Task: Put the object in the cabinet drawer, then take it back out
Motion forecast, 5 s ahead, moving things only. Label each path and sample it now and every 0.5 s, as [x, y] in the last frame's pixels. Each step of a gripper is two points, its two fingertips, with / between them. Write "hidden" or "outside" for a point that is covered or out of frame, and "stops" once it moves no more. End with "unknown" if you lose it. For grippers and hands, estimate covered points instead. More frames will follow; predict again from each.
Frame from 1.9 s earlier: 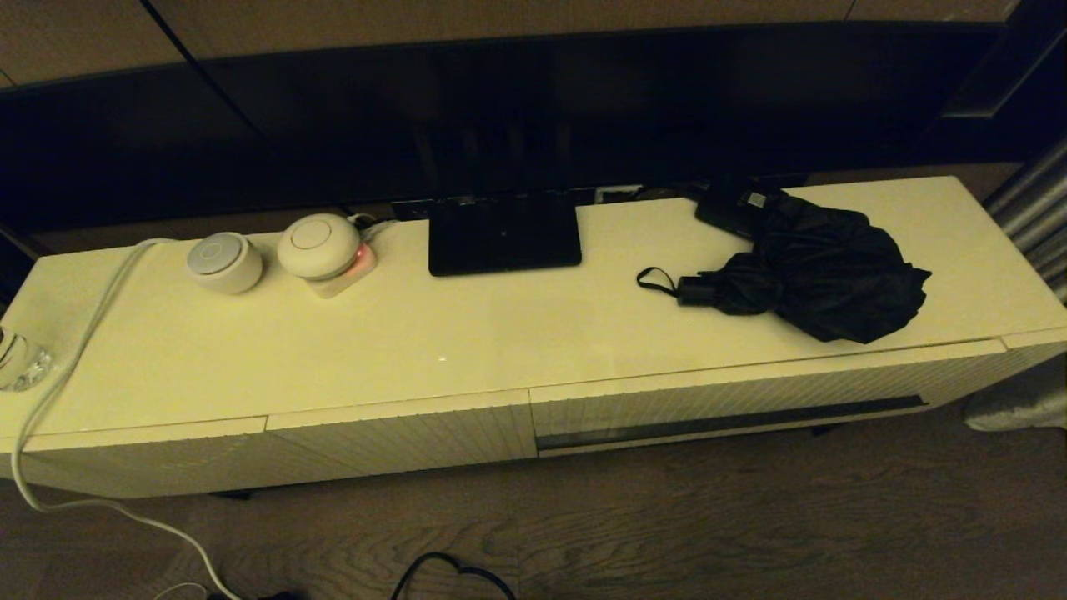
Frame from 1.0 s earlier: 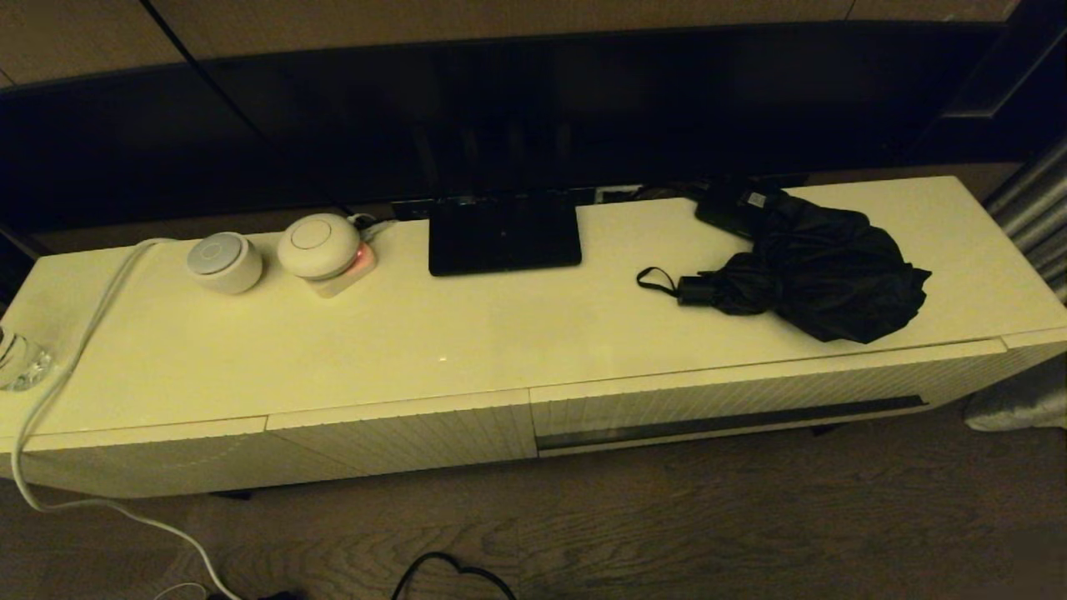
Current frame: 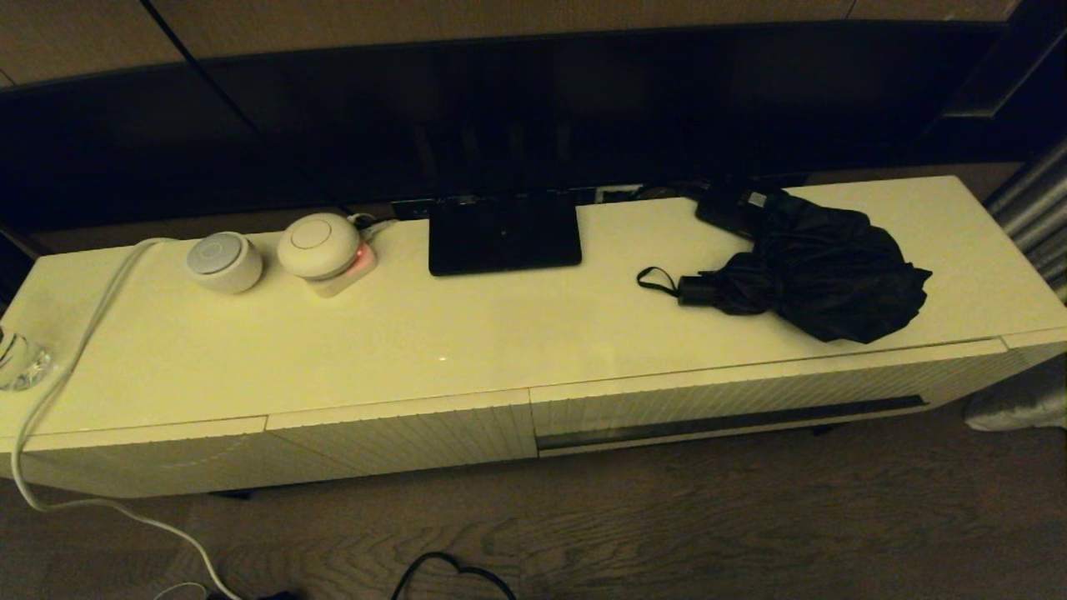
robot's right gripper: outside [1040, 545]/[1041, 542] [983, 583]/[983, 580] [869, 527]/[869, 524] [818, 534]/[818, 532] [781, 518]/[781, 516] [763, 508]/[763, 506] [762, 520]/[761, 518] [767, 525]/[753, 479] [763, 512]/[748, 444] [749, 512]/[741, 437]

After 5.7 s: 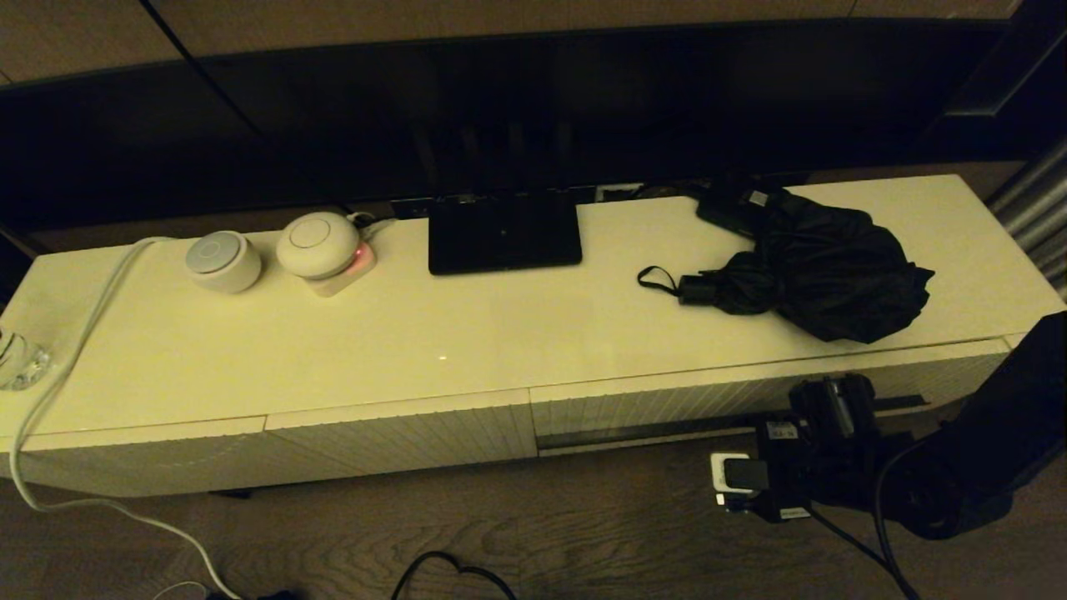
white cabinet drawer with ribbed front: [750, 370] [750, 370] [750, 370] [751, 372] [760, 397] [768, 413] stops
robot's right gripper: [738, 498]/[731, 424] [728, 480]/[723, 409] [726, 478]/[722, 408] [737, 512]/[728, 437] [756, 561]/[741, 478] outside/[761, 517] [805, 589]/[785, 490] outside/[869, 499] outside/[981, 531] [882, 493]/[926, 488] [832, 441]/[833, 441]

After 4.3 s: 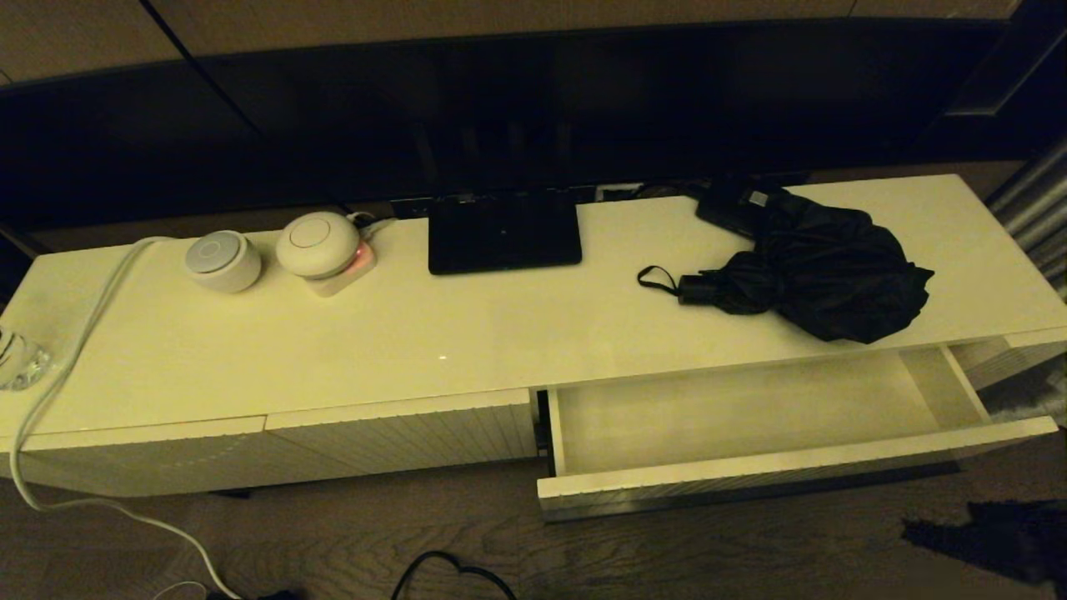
white cabinet drawer with ribbed front: [769, 415] [769, 415] [769, 415] [769, 415] [769, 415] [769, 415] [769, 415] [770, 419] [772, 423] [776, 433] [787, 462]
robot's right gripper: [902, 532]/[969, 513] [852, 447]/[853, 447] [823, 434]/[825, 433] [810, 406]/[811, 406] [791, 395]/[792, 395] [752, 377]/[753, 377] [749, 396]/[751, 396] [756, 419]/[758, 419] [769, 455]/[770, 455] [788, 497]/[790, 496] [806, 535]/[807, 535]

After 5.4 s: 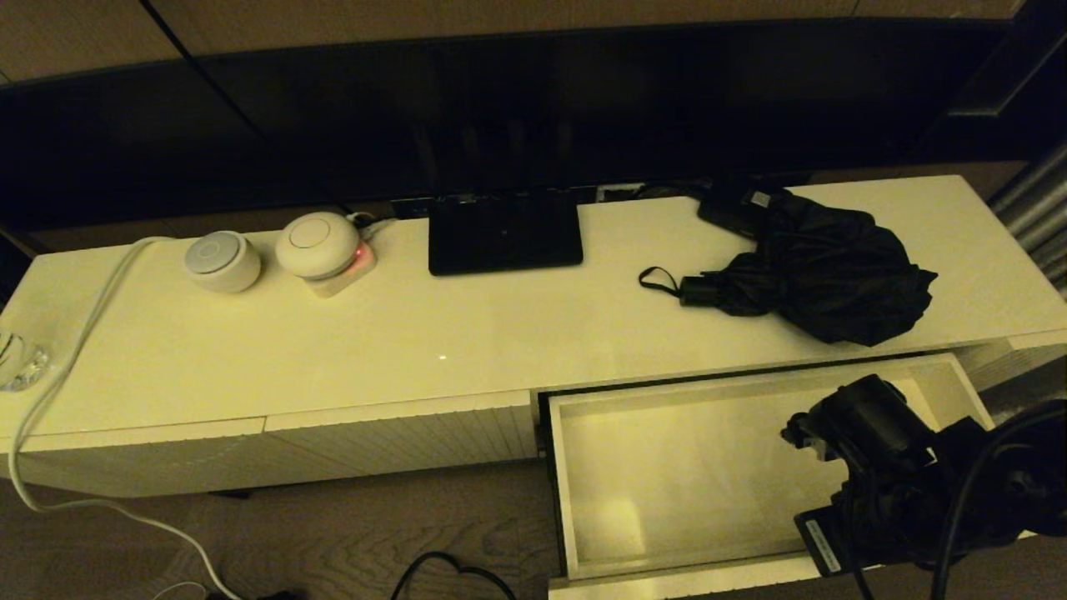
robot's right gripper: [828, 568]/[830, 568] outside [849, 511]/[851, 510] [938, 462]/[939, 460] [910, 410]/[917, 368] [861, 421]/[856, 338] [797, 375]/[786, 289] [777, 331]/[770, 247] [794, 321]/[792, 276] [787, 301]/[787, 299] [790, 291]/[790, 289]

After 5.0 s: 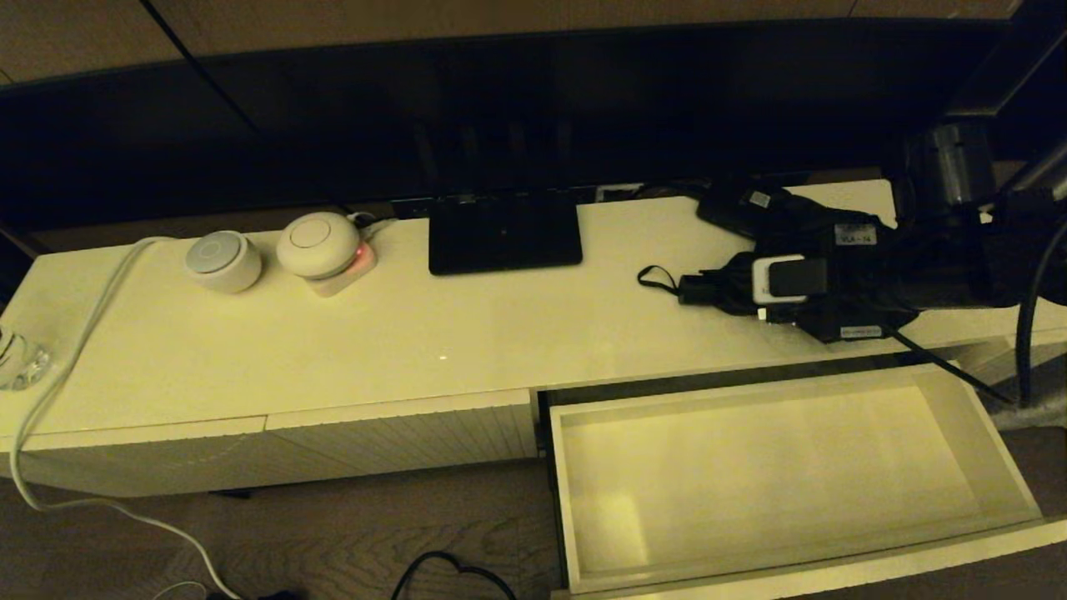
black folding umbrella: [817, 273] [841, 276] [898, 304] [911, 363] [884, 419] [862, 448] [851, 469] [844, 477] stops
robot's right gripper: [790, 291]/[790, 289] [832, 267]/[832, 265] [912, 295]/[912, 293] [955, 383]/[955, 381] [888, 427]/[888, 425] [870, 447]/[869, 445] [856, 490]/[855, 488] [853, 490]/[844, 433] [902, 505]/[913, 405] outside/[953, 563] outside

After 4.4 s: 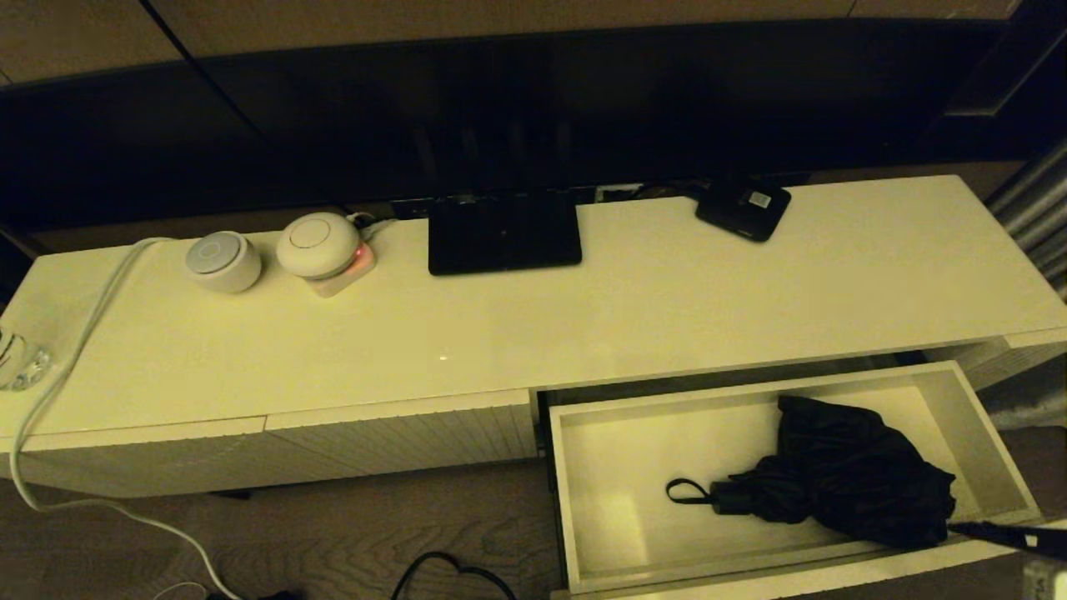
black folding umbrella: [844, 477] [844, 477] [844, 477] [838, 465] [832, 454] [824, 436] [809, 400] [799, 372] hidden hidden hidden
white cabinet drawer with ribbed front: [797, 488] [797, 488] [797, 488] [793, 479] [789, 470] [783, 453] [770, 419] [759, 391] [754, 379] stops
robot's right gripper: outside/[950, 530] outside outside outside [800, 589]/[800, 586] [790, 537]/[790, 535] [784, 472]/[785, 470] [768, 436]/[768, 435] [757, 412]/[757, 410] [755, 391]/[756, 389] [803, 441]/[804, 439]

